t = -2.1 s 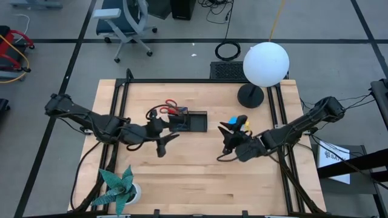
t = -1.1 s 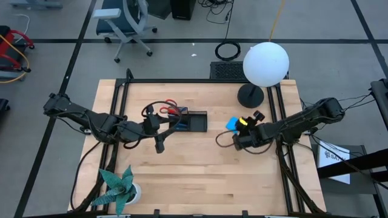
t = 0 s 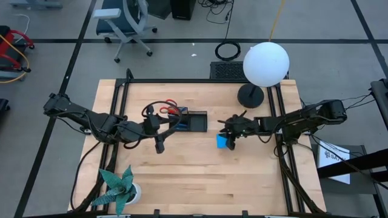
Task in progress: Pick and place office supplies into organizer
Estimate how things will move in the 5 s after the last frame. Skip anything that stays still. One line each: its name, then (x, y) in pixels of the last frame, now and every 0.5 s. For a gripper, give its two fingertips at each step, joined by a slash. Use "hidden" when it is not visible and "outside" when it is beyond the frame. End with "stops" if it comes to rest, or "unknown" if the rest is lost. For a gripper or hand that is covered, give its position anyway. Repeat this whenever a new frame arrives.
blue sticky note pad: (223, 140) (223, 140) (220, 142) (213, 146) (206, 148) (202, 149) stops
robot's left gripper: (175, 121)/(178, 129) (175, 121)/(177, 129) (174, 133)/(174, 142) (178, 136)/(179, 144) (188, 138)/(189, 145) (189, 141)/(190, 148) (189, 142)/(190, 150) (190, 146)/(191, 153) stops
robot's right gripper: (219, 134)/(220, 131) (223, 133)/(224, 130) (224, 140)/(225, 137) (216, 147)/(216, 144) (213, 147)/(213, 144) (201, 149)/(201, 146) (200, 148)/(200, 145) (199, 153)/(199, 150) (209, 153)/(209, 149) (210, 149)/(209, 146) (211, 148)/(206, 142)

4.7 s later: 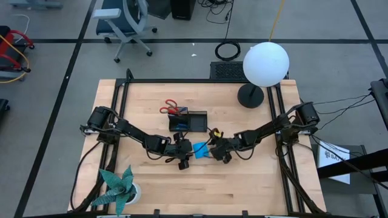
blue sticky note pad: (201, 150) (201, 150) (201, 150) (200, 151) (198, 152) (199, 155) (200, 154) (204, 147) (207, 141) (209, 133) (203, 125)
robot's left gripper: (191, 148)/(192, 155) (192, 147)/(194, 154) (192, 148)/(193, 155) (193, 147)/(194, 154) (194, 147)/(195, 154) (194, 147)/(195, 154) (193, 147)/(195, 154) (191, 146)/(193, 153) (188, 143)/(190, 150) (182, 129)/(185, 136) (170, 117)/(173, 124)
robot's right gripper: (211, 149)/(209, 144) (210, 147)/(205, 141) (208, 148)/(203, 142) (205, 151)/(200, 144) (199, 154)/(195, 147) (198, 157)/(194, 150) (197, 158)/(197, 157) (199, 153)/(199, 153) (203, 141)/(203, 141) (203, 132)/(203, 132) (198, 123)/(198, 123)

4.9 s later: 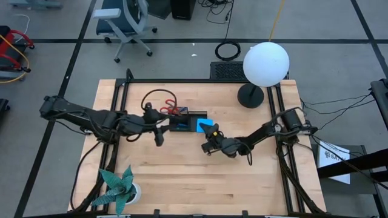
blue sticky note pad: (205, 125) (196, 125) (196, 121) stops
robot's left gripper: (172, 116)/(175, 124) (170, 117)/(173, 124) (170, 118)/(173, 125) (170, 118)/(173, 125) (170, 118)/(173, 125) (170, 118)/(173, 125) (170, 118)/(173, 125) (172, 116)/(175, 124) (172, 118)/(175, 126) (175, 120)/(176, 129) (170, 123)/(169, 132)
robot's right gripper: (199, 124)/(199, 124) (191, 123)/(191, 123) (190, 117)/(190, 117) (191, 118)/(190, 116) (192, 119)/(192, 115) (191, 128)/(194, 123) (195, 135)/(200, 128) (195, 135)/(201, 128) (188, 153)/(187, 143) (196, 139)/(196, 130) (215, 129)/(215, 120)

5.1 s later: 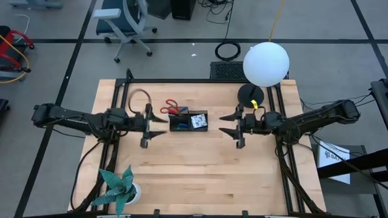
robot's left gripper: (168, 124)/(167, 133) (158, 118)/(157, 127) (148, 117)/(146, 126) (135, 116)/(134, 125) (135, 114)/(133, 124) (132, 114)/(130, 124) (132, 114)/(131, 124) (144, 118)/(143, 127) (151, 119)/(151, 127) (152, 123)/(152, 131) (152, 123)/(152, 131)
robot's right gripper: (218, 127)/(219, 118) (228, 124)/(228, 115) (250, 119)/(249, 110) (267, 119)/(265, 110) (274, 113)/(272, 104) (294, 121)/(289, 111) (288, 114)/(284, 105) (266, 120)/(266, 111) (246, 129)/(247, 120) (244, 140)/(244, 131) (244, 140)/(243, 132)

